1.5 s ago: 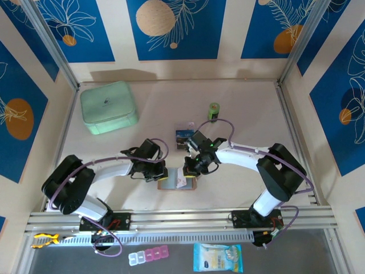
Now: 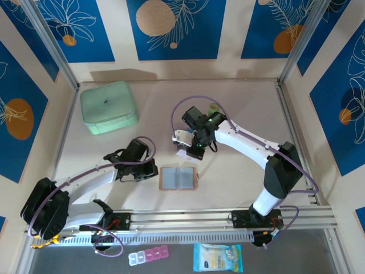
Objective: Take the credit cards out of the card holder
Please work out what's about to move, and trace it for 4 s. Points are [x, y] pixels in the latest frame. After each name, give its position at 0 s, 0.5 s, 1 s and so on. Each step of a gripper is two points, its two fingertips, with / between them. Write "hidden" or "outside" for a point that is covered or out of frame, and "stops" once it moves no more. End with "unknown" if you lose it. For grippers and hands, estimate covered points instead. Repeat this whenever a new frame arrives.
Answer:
pale pink credit card: [188, 156] [187, 145] [187, 133] [187, 124] stops
robot's left gripper: [155, 170]/[155, 170] [153, 169]/[154, 169] [150, 168]/[151, 168] [147, 168]/[149, 168] [131, 164]/[149, 159] [113, 146]/[133, 143] [99, 138]/[120, 138] [98, 131]/[118, 129] [105, 129]/[124, 129]
robot's right gripper: [194, 150]/[194, 150] [195, 122]/[195, 122] [193, 115]/[193, 114] [193, 120]/[193, 118] [195, 122]/[198, 113] [208, 136]/[223, 125] [229, 135]/[248, 134] [235, 126]/[253, 128] [234, 125]/[253, 127]

